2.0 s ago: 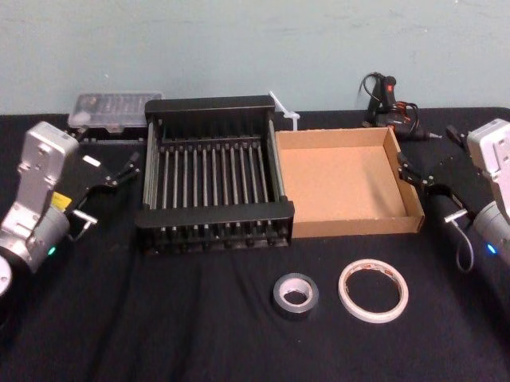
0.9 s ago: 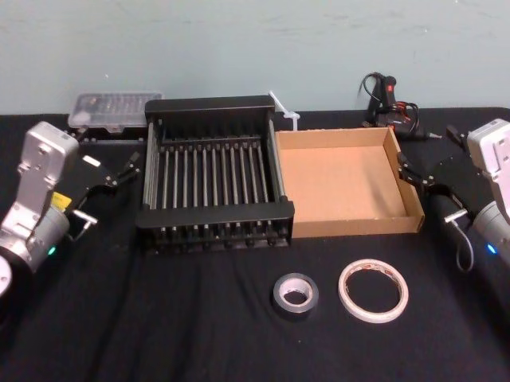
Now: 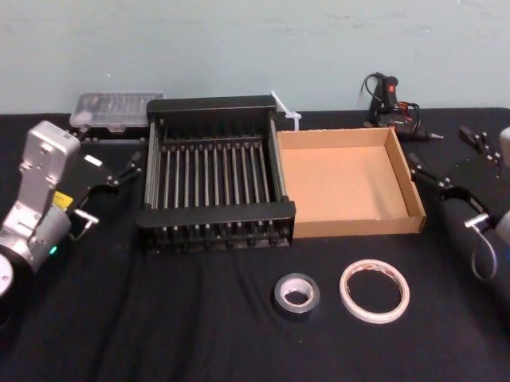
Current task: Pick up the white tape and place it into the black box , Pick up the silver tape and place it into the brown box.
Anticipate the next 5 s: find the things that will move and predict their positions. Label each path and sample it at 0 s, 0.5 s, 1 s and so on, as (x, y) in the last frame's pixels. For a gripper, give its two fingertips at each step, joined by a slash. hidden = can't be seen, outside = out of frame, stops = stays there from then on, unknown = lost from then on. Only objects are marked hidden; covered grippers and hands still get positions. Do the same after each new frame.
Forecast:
robot's right gripper: (415, 156)/(463, 132) (408, 191)/(452, 164) (387, 240)/(426, 212) (380, 267)/(416, 239) (375, 279)/(409, 252) (372, 282)/(406, 254) (372, 282)/(407, 255) (373, 281)/(407, 254) (373, 281)/(407, 254) (379, 275)/(400, 259) (389, 270)/(394, 266)

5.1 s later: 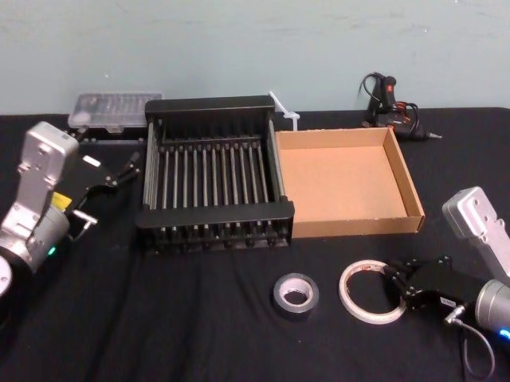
white tape roll: (374, 292) (373, 292) (374, 262) (357, 228) (337, 195) (320, 175) (299, 165) (275, 159) (256, 157) (252, 161) (249, 178)
robot's right gripper: (390, 269)/(394, 266) (389, 269)/(393, 265) (391, 238)/(395, 235) (378, 203)/(382, 200) (355, 170)/(359, 168) (338, 153)/(341, 150) (309, 140)/(312, 137) (282, 135)/(286, 131) (263, 133)/(267, 129) (264, 133)/(267, 129) (256, 138)/(272, 122)

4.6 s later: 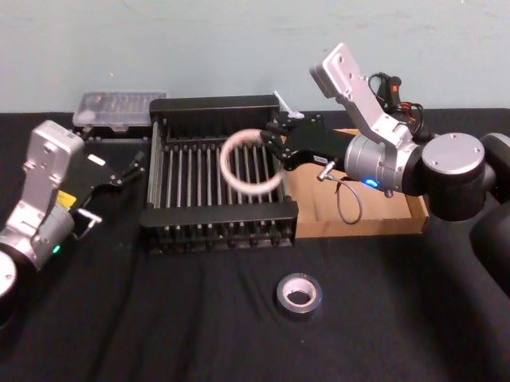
white tape roll: (253, 162) (248, 182) (245, 194) stops
robot's right gripper: (263, 133)/(268, 128) (254, 140)/(273, 121) (249, 146)/(280, 115) (275, 143)/(308, 112) (315, 171)/(348, 138) (316, 229)/(344, 190) (300, 270)/(324, 231) (296, 282)/(319, 243) (292, 287)/(315, 250) (291, 291)/(314, 253) (290, 294)/(313, 257)

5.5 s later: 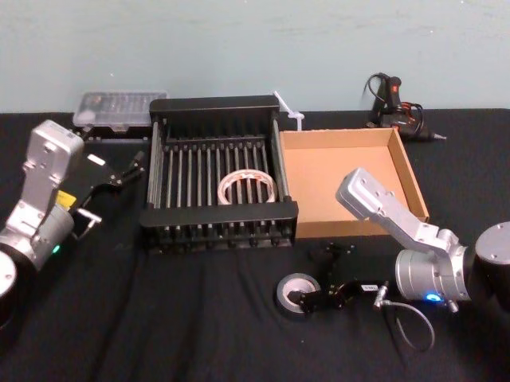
silver tape roll: (296, 297) (296, 297) (300, 295) (305, 282) (324, 237) (343, 192) (350, 176) (352, 188) (352, 197) stops
robot's right gripper: (290, 295)/(312, 257) (293, 288)/(308, 263) (301, 278)/(305, 271) (303, 269)/(307, 262) (327, 219)/(332, 214) (349, 174)/(355, 170) (358, 162)/(364, 159) (357, 163)/(364, 158) (347, 168)/(370, 153) (346, 166)/(382, 145) (381, 138)/(428, 114)

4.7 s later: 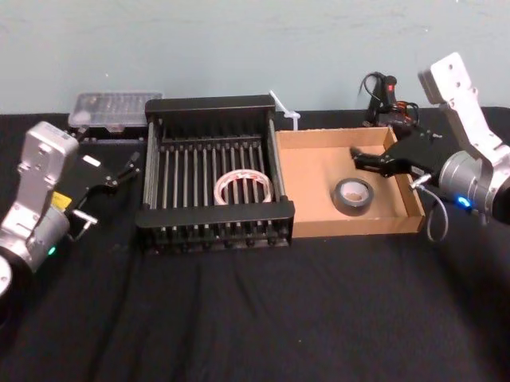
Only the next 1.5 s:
robot's right gripper: (358, 149)/(398, 126) (391, 147)/(439, 124) (398, 158)/(447, 136) (398, 158)/(447, 136)

